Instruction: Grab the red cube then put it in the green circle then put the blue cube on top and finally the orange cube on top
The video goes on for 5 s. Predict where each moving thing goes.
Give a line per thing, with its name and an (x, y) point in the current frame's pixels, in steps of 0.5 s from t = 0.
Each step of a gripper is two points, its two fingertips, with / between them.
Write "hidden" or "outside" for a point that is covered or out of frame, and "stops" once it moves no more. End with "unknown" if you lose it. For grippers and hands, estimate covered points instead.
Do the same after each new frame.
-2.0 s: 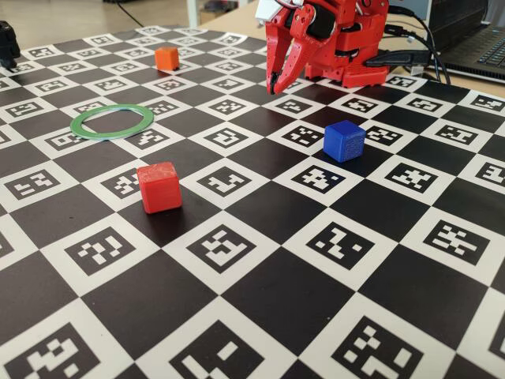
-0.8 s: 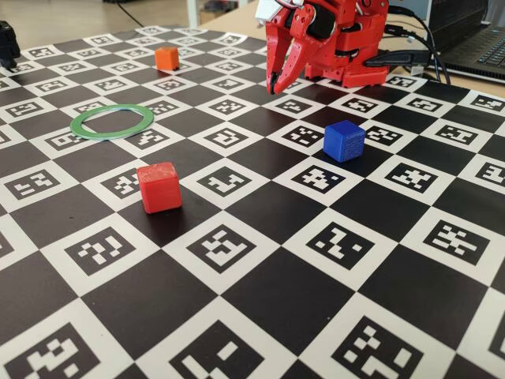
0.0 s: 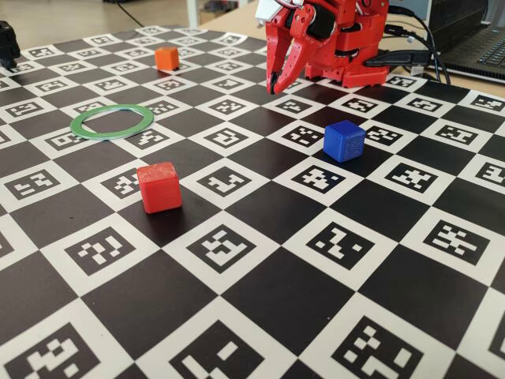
red robot gripper: (270, 94)/(275, 94) (270, 94)/(275, 94) (271, 77)/(275, 76) outside outside outside (166, 72)/(232, 74) (127, 126)/(219, 130) (95, 161)/(188, 164) (93, 173)/(185, 176) (99, 195)/(186, 196)

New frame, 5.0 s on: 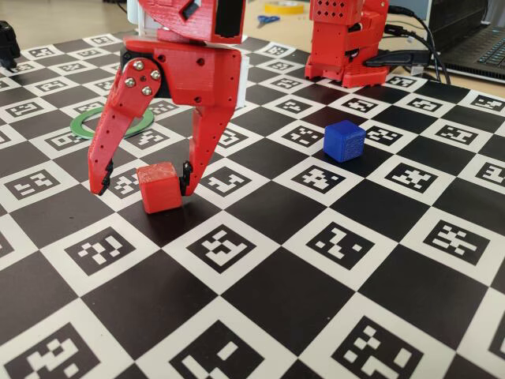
red cube: (159, 187) (159, 187) (161, 187) (171, 182) (182, 108) (181, 31) (173, 3) (151, 9) (134, 28) (119, 54) (107, 74)
red robot gripper: (99, 195)/(186, 196) (122, 203)/(187, 200) (133, 206)/(186, 202) (147, 202)/(196, 193) (161, 127)/(204, 120) (165, 41)/(200, 39) (158, 7)/(189, 5) (136, 19)/(168, 18) (118, 40)/(151, 38) (103, 68)/(137, 63) (90, 90)/(127, 83)

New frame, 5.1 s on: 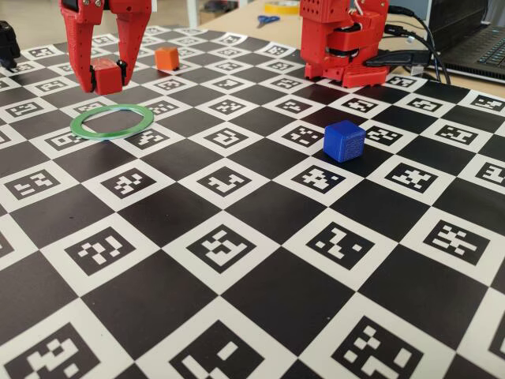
red cube: (106, 77) (104, 90) (103, 99) (109, 104) (114, 108) (117, 111) stops
red robot gripper: (89, 92)/(125, 85) (88, 106)/(124, 99) (87, 115)/(124, 107) (93, 120)/(128, 111) (98, 124)/(133, 115) (98, 128)/(136, 118) (90, 129)/(138, 120) (84, 123)/(136, 113) (78, 72)/(136, 69) (107, 18)/(169, 22) outside

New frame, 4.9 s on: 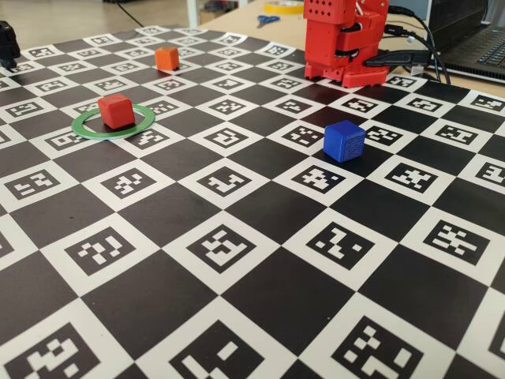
blue cube: (344, 141) (344, 141) (344, 141) (344, 141) (344, 141) (344, 141) (343, 143) (343, 143) (331, 124) (312, 99) (262, 48)
red robot gripper: outside outside (305, 56)/(350, 53) (315, 83)/(360, 79) (310, 129)/(356, 118) (324, 159)/(367, 144) (305, 162)/(354, 141) (319, 159)/(353, 141) (308, 141)/(343, 122) (290, 116)/(325, 98) (242, 66)/(278, 51)

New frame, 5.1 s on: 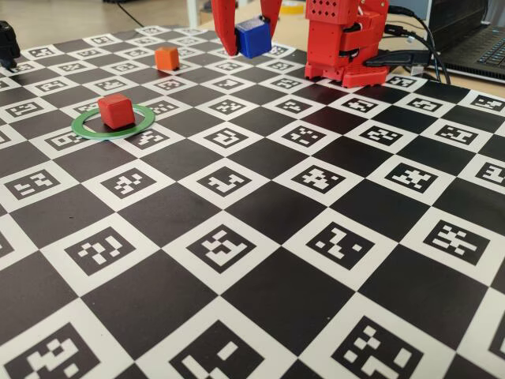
blue cube: (252, 38) (236, 20) (214, 14) (172, 19) (138, 34) (124, 51) (113, 66) (109, 79) (107, 82) stops
red robot gripper: (233, 56)/(268, 41) (215, 38)/(250, 23) (194, 31)/(229, 19) (151, 37)/(187, 25) (117, 51)/(154, 40) (103, 68)/(141, 57) (93, 81)/(130, 72) (90, 95)/(127, 84) (87, 97)/(124, 88) stops

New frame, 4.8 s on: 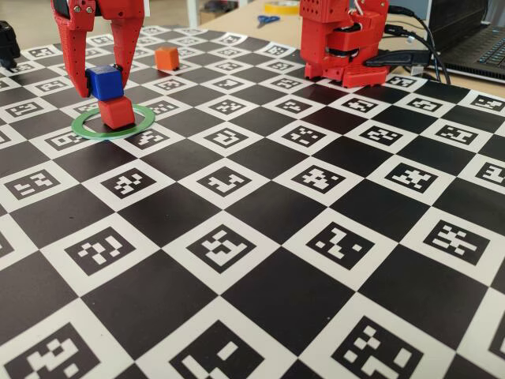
red robot gripper: (84, 97)/(122, 88) (88, 99)/(125, 90) (76, 101)/(128, 91) (68, 94)/(133, 84) (83, 51)/(146, 49) (98, 9)/(159, 13) (109, 0)/(166, 9) (118, 0)/(171, 13) (129, 19)/(178, 26) (140, 38)/(187, 46) (140, 50)/(183, 58)

